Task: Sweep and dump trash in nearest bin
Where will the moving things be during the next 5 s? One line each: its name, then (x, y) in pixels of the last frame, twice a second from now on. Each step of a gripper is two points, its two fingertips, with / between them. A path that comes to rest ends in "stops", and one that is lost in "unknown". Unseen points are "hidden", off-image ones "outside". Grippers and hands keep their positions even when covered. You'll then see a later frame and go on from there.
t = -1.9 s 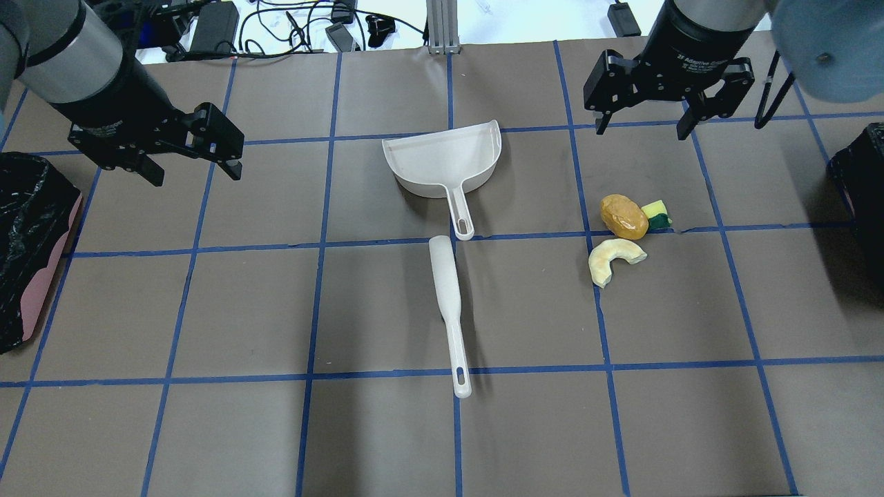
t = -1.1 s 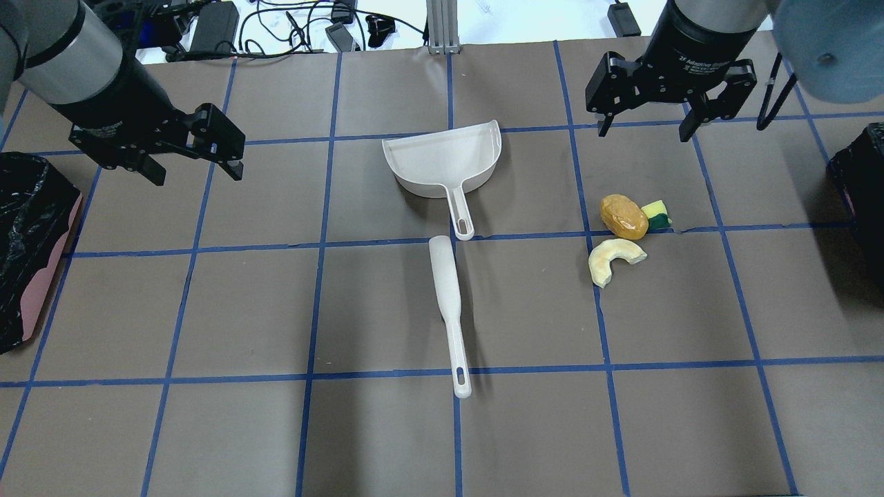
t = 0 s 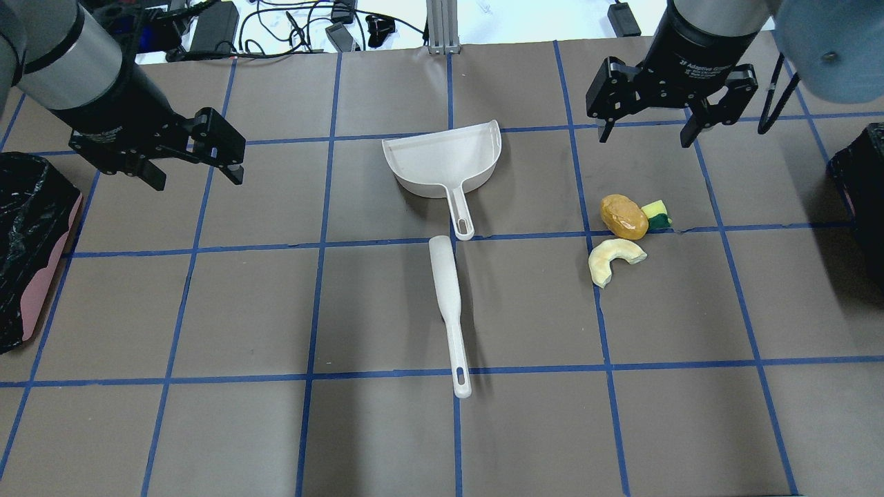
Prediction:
white dustpan: (445, 168) (445, 168) (445, 168) (445, 168) (445, 168) (445, 168) (446, 167) (471, 156) (557, 157) (652, 186) (746, 214)
robot's left gripper: (165, 184)/(238, 178) (167, 189)/(239, 183) (211, 220)/(280, 218) (247, 261)/(314, 264) (280, 297)/(345, 301) (315, 332)/(377, 337) (341, 350)/(403, 354) (365, 349)/(426, 348) (395, 352)/(455, 348) (416, 361)/(472, 353) (425, 371)/(476, 361)
robot's right gripper: (604, 138)/(680, 142) (603, 140)/(678, 145) (577, 173)/(644, 178) (514, 150)/(570, 154) (439, 196)/(489, 196) (436, 216)/(484, 214) (453, 229)/(471, 227) (482, 209)/(501, 206) (619, 201)/(636, 193) (778, 203)/(786, 191) outside

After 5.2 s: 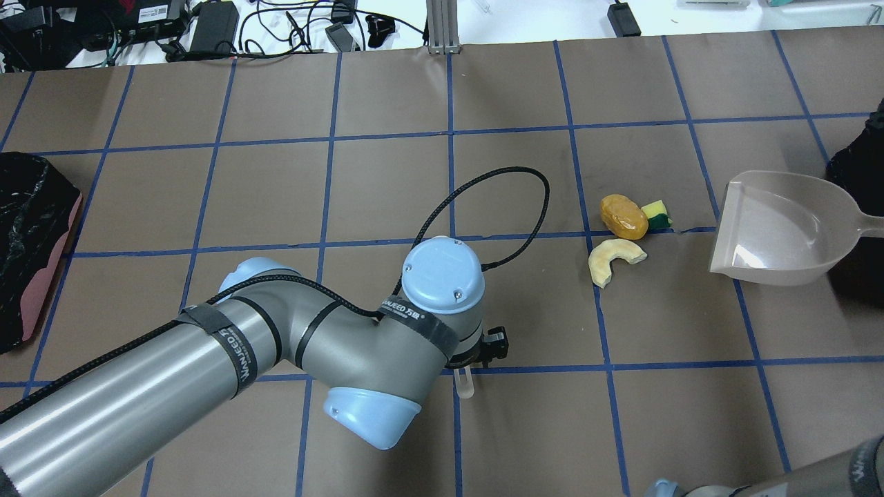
white dustpan: (793, 228) (789, 232) (786, 237) (781, 240) (773, 241) stops
white hand brush: (450, 313) (457, 298) (463, 282) (477, 264) (518, 248) (559, 258) (588, 280) (606, 280) (625, 279) (646, 271) (676, 268)
orange-brown potato: (623, 217) (623, 217) (623, 217) (623, 217) (623, 217) (623, 217) hidden hidden (630, 208) (643, 200) (660, 188)
yellow-green sponge: (656, 215) (656, 215) (656, 215) (656, 215) (656, 215) (656, 215) (657, 214) (659, 205) (662, 196) (672, 189) (687, 183)
pale yellow croissant: (615, 260) (615, 260) (615, 260) (615, 260) (616, 260) (617, 260) hidden hidden hidden (660, 235) (688, 223)
robot's left gripper: (432, 371)/(480, 362) (444, 368)/(476, 362) (453, 362)/(469, 359) (484, 313)/(500, 306) (538, 289)/(551, 280) (586, 297)/(599, 286) (616, 331)/(629, 320) (636, 350)/(650, 340) (647, 335)/(661, 327) (658, 319)/(674, 314) (684, 321)/(700, 317)
robot's right gripper: outside outside outside outside outside outside/(882, 213) stops

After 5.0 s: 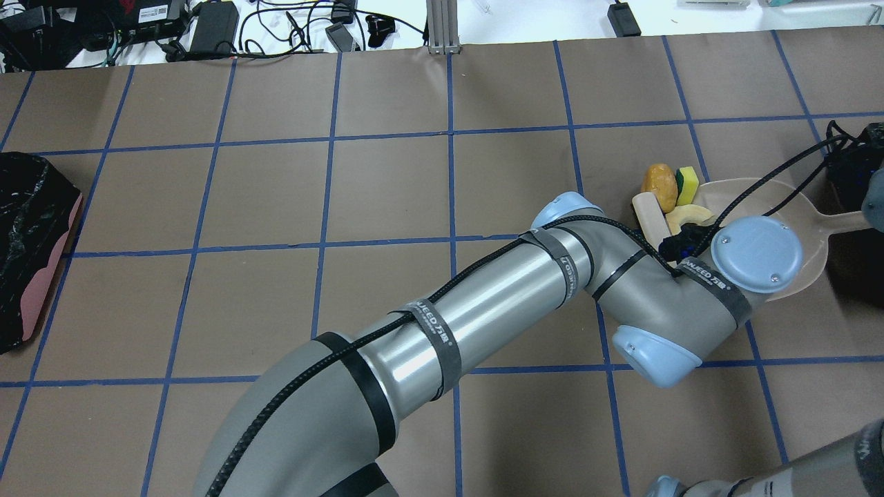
white dustpan: (768, 242) (768, 242) (768, 242) (768, 242) (768, 240) (770, 237) (776, 218) (768, 205) (753, 199) stops
white hand brush: (674, 268) (706, 269) (732, 275) (727, 256) (663, 213) (629, 189) (632, 180) (633, 185) (637, 206) (652, 227) (686, 228)
orange-brown potato: (660, 188) (662, 185) (662, 185) (662, 185) hidden hidden hidden hidden hidden hidden (680, 177)
robot's left gripper: (681, 321)/(697, 317) (721, 327)/(738, 323) (769, 352)/(787, 346) (740, 314)/(758, 309) (666, 265)/(683, 261) (627, 236)/(643, 234) (627, 225)/(642, 224) (633, 235)/(648, 233) (643, 257)/(658, 253) (661, 275)/(675, 269) (699, 273)/(714, 266)
robot's right gripper: outside/(879, 212) outside/(879, 212) outside/(879, 213) outside/(879, 213) outside/(880, 212) outside/(882, 208) outside (872, 181)/(865, 165) (862, 180)/(854, 165) stops

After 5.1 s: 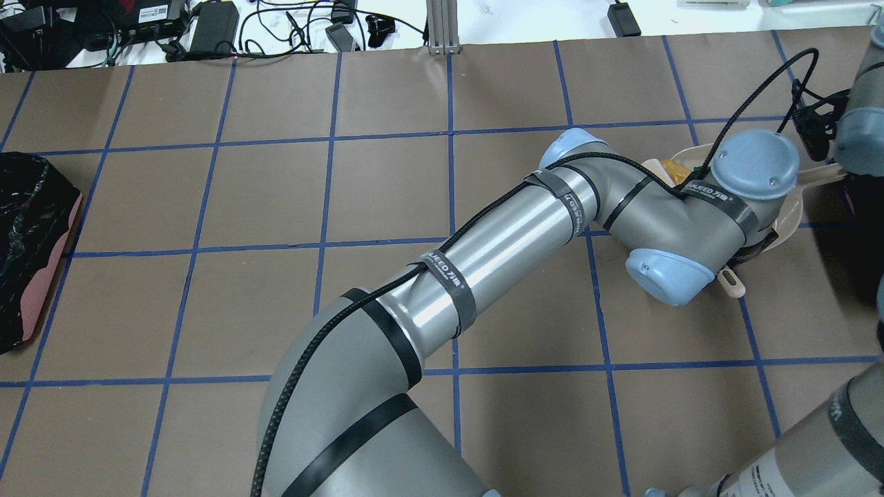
white dustpan: (749, 199) (749, 199) (747, 199) (745, 194) (748, 181) (775, 142) (855, 132) (883, 138) hidden hidden hidden
white hand brush: (693, 228) (725, 231) (711, 237) (651, 221) (574, 192) (506, 223) (469, 280) (456, 311) (455, 320) stops
orange-brown potato: (680, 177) (699, 170) (702, 169) (700, 163) (707, 149) (735, 108) (827, 94) (881, 105) hidden hidden hidden
yellow-green sponge: hidden (730, 168) hidden hidden (741, 155) (768, 121) (841, 110) hidden hidden hidden hidden
pale yellow croissant: hidden hidden hidden hidden (742, 204) (766, 169) (836, 159) hidden hidden hidden hidden
robot's left gripper: (709, 274)/(724, 267) (747, 279)/(762, 271) (733, 291)/(750, 285) (664, 272)/(680, 268) (569, 244)/(585, 242) (494, 281)/(511, 281) (455, 336)/(472, 336) (442, 366)/(459, 366) stops
robot's right gripper: (855, 180)/(847, 165) (855, 180)/(847, 165) (854, 180)/(847, 165) (852, 178)/(844, 163) (854, 177)/(849, 161) outside/(881, 136) outside outside outside outside outside

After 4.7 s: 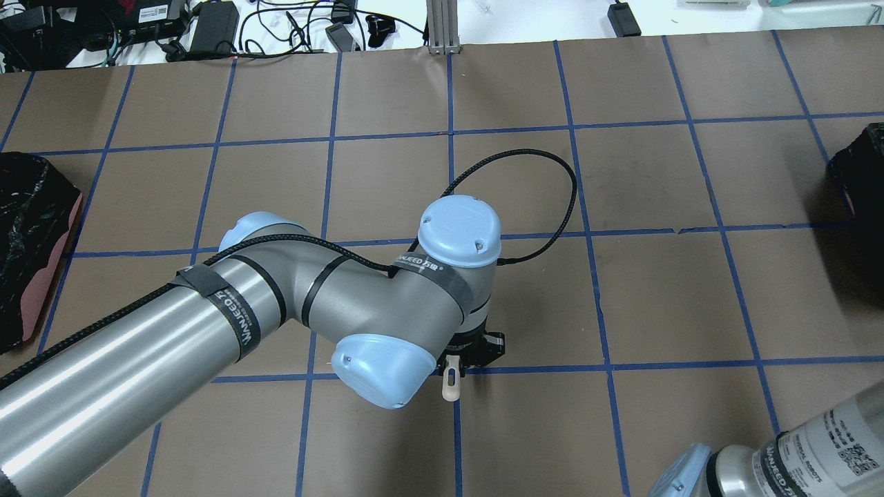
white dustpan: hidden hidden hidden hidden hidden (883, 94) (836, 79) (721, 63) (609, 59) (502, 103) (463, 138)
robot's left gripper: (442, 369)/(459, 370) (442, 371)/(458, 372) (441, 372)/(459, 373) (433, 370)/(467, 372) (429, 367)/(470, 370) (426, 358)/(467, 361) (430, 316)/(482, 318) (377, 218)/(439, 215) (235, 143)/(303, 141) (171, 158)/(242, 152) (164, 173)/(237, 168)
robot's right gripper: outside outside outside outside outside outside outside (783, 120)/(802, 114) (649, 118)/(669, 116) (523, 156)/(543, 154) (475, 187)/(494, 185)

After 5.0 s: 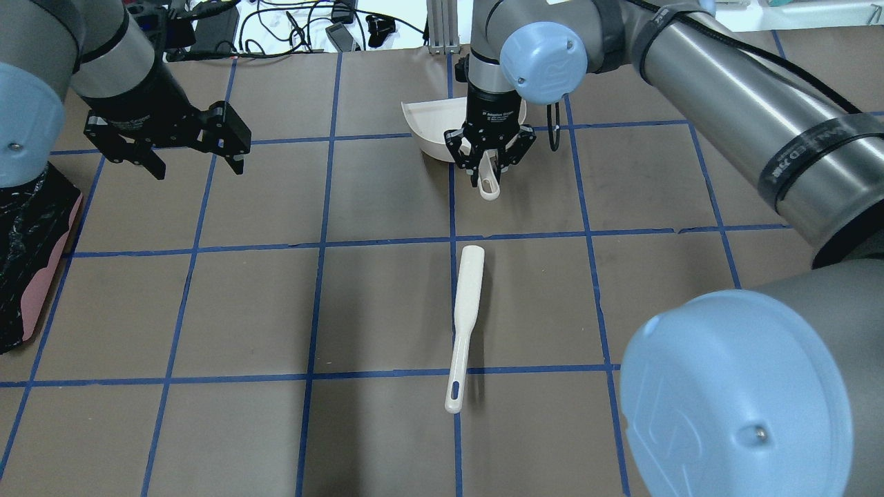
white dustpan: (464, 137) (448, 154) (451, 170) (455, 168) stops
robot's left gripper: (165, 173)/(237, 168) (160, 178)/(234, 173) (167, 178)/(239, 173) (180, 180)/(251, 173) (183, 196)/(254, 190) (184, 199)/(255, 193) (184, 199)/(255, 193) (184, 200)/(255, 193) (181, 197)/(252, 191) stops
robot's right gripper: (477, 186)/(495, 184) (459, 201)/(477, 199) (463, 219)/(481, 216) (463, 218)/(481, 216) (462, 218)/(481, 216) (458, 214)/(484, 213) (472, 174)/(527, 173) (566, 140)/(637, 145) (610, 168)/(691, 174) (614, 125)/(694, 126) (598, 121)/(677, 118)

